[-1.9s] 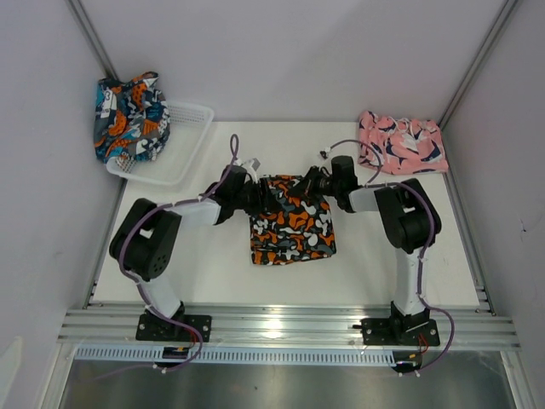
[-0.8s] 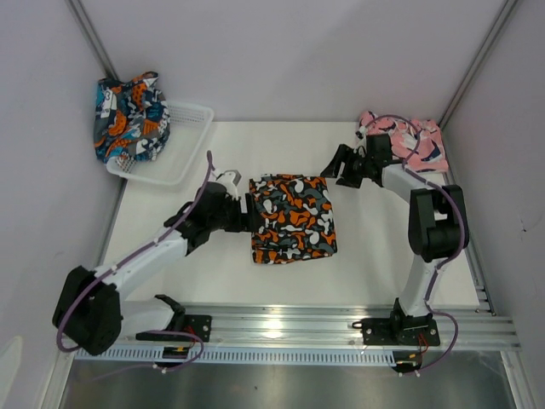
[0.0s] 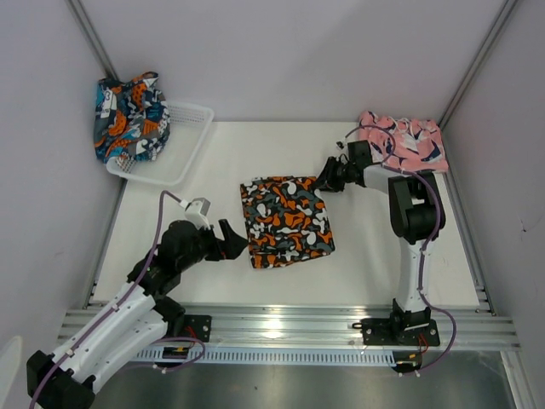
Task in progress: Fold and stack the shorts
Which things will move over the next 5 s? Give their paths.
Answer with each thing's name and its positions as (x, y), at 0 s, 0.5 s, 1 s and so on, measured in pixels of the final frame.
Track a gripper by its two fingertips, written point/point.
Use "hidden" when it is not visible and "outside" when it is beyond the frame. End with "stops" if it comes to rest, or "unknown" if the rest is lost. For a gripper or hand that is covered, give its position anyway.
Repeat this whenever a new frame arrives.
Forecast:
orange camouflage shorts: (286, 222) (291, 217) (246, 232) (241, 233) (239, 233) (233, 233) stops
robot's left gripper: (224, 241)/(247, 241) (226, 243)/(248, 242) (223, 247)/(246, 244) (195, 243)/(222, 233) (182, 264)/(207, 249) (186, 256)/(208, 242) (181, 261)/(203, 245) (186, 254)/(198, 244) (196, 246)/(196, 246) (193, 248)/(203, 241) (193, 248)/(203, 241)
robot's right gripper: (312, 187)/(315, 189) (336, 199)/(336, 199) (296, 235)/(316, 245) (285, 225)/(304, 229) (266, 225)/(279, 227) (272, 229)/(277, 230) (273, 230)/(275, 230) (274, 231)/(274, 231) (273, 231)/(275, 231) (264, 223)/(277, 226) (268, 219)/(280, 224)

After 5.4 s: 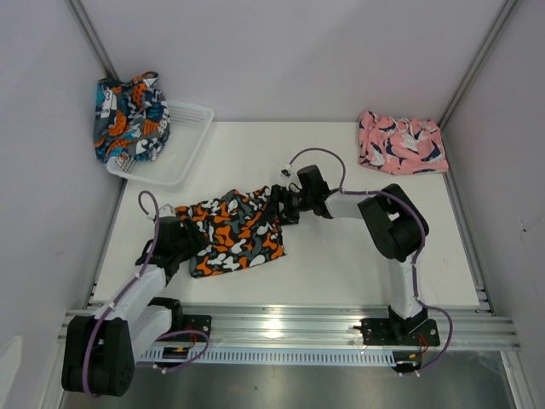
orange camouflage shorts: (232, 233) (234, 230) (257, 205) (303, 159) (348, 132) (378, 122) (383, 121) (397, 116) (402, 133) stops
robot's left gripper: (192, 248)/(207, 239) (199, 243)/(203, 241) (227, 211)/(227, 211) (282, 157)/(282, 157) (330, 130)/(330, 130) (363, 127)/(363, 127) (360, 128)/(360, 128) (339, 134)/(356, 126) (321, 127)/(340, 118) (299, 119)/(325, 113) (245, 152)/(269, 144)
robot's right gripper: (259, 221)/(272, 224) (265, 226)/(265, 226) (287, 203)/(287, 203) (327, 155)/(327, 155) (368, 135)/(368, 135) (401, 128)/(401, 128) (413, 125)/(413, 125) (436, 109)/(436, 109) (429, 119)/(439, 137) (435, 123)/(450, 142) (394, 144)/(399, 159)

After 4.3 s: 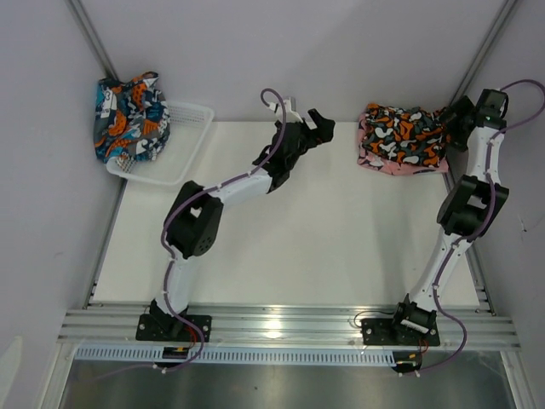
robot's left gripper: (309, 129)/(332, 122) (254, 137)/(279, 130) (239, 150)/(263, 142) (239, 149)/(263, 141) (239, 149)/(264, 141) (240, 150)/(264, 141) stops
robot's right gripper: (436, 123)/(451, 142) (401, 140)/(409, 157) (392, 142)/(393, 153) (395, 151)/(396, 161) (398, 154)/(400, 165) (400, 152)/(401, 160) (401, 158)/(401, 158) (408, 158)/(408, 158) (411, 162)/(411, 162) (400, 151)/(399, 169) (390, 144)/(390, 161)

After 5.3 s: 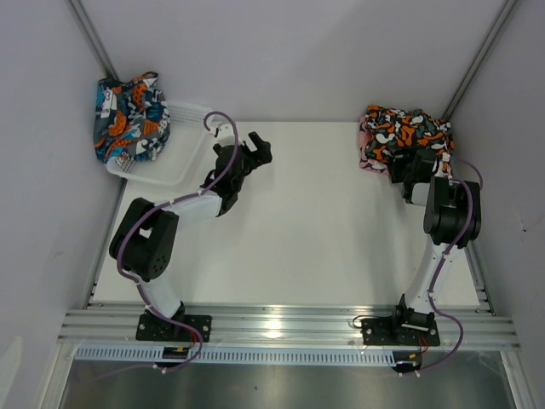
robot's right gripper: (389, 147)/(389, 164) (380, 150)/(379, 164) (378, 153)/(378, 153) (381, 151)/(381, 158) (383, 158)/(383, 159) (387, 157)/(387, 157) (390, 156)/(390, 156) (386, 172)/(386, 172) (388, 162)/(392, 177) (391, 115)/(392, 127) (381, 130)/(379, 144)

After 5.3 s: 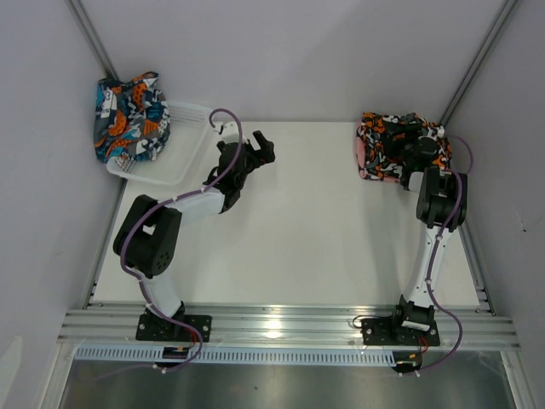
blue and orange patterned shorts: (130, 118) (130, 118) (130, 118) (130, 118) (130, 118) (130, 118) (130, 118) (130, 118) (129, 119) (128, 119) (135, 108)
robot's left gripper: (248, 150)/(272, 144) (248, 150)/(272, 144) (247, 150)/(272, 144) (234, 141)/(260, 134) (185, 139)/(211, 124) (129, 139)/(148, 119) (135, 138)/(156, 127) (131, 148)/(151, 138) (129, 148)/(129, 148) (130, 148)/(130, 148) (132, 85)/(132, 85)
robot's right gripper: (385, 122)/(384, 136) (401, 112)/(400, 126) (398, 118)/(397, 135) (396, 80)/(407, 92) (364, 141)/(383, 151) (354, 173)/(374, 180) (326, 195)/(347, 196) (322, 200)/(344, 201) stops

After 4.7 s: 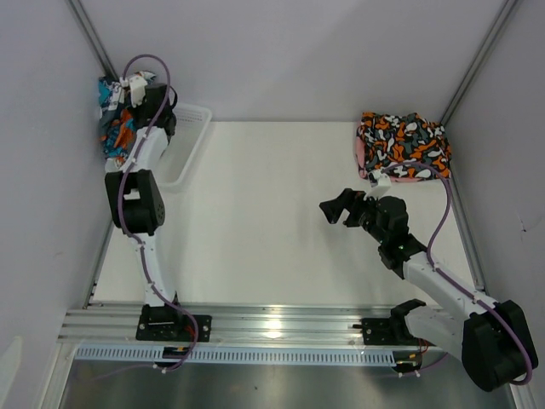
blue and orange patterned shorts: (131, 117) (138, 102) (182, 101) (127, 137) (109, 177) (179, 181) (246, 190) (282, 238) stops
white plastic basket: (159, 143) (180, 149) (181, 148) (179, 148) (165, 148) (157, 147) stops
robot's left gripper: (134, 124)/(134, 124) (120, 45)/(120, 45) outside (53, 47)/(53, 47) (25, 80)/(25, 80) (132, 93)/(132, 93) (241, 149)/(241, 149) (316, 150)/(345, 149) (232, 143)/(262, 138) (185, 195)/(217, 191) (169, 214)/(201, 211)
robot's right gripper: (321, 203)/(343, 203) (321, 205)/(343, 205) (300, 205)/(323, 206) (239, 175)/(260, 180) (183, 194)/(204, 195) (256, 166)/(280, 168) (311, 180)/(336, 179) (322, 221)/(347, 217) (297, 270)/(318, 256) (234, 289)/(254, 275) (217, 281)/(239, 276)

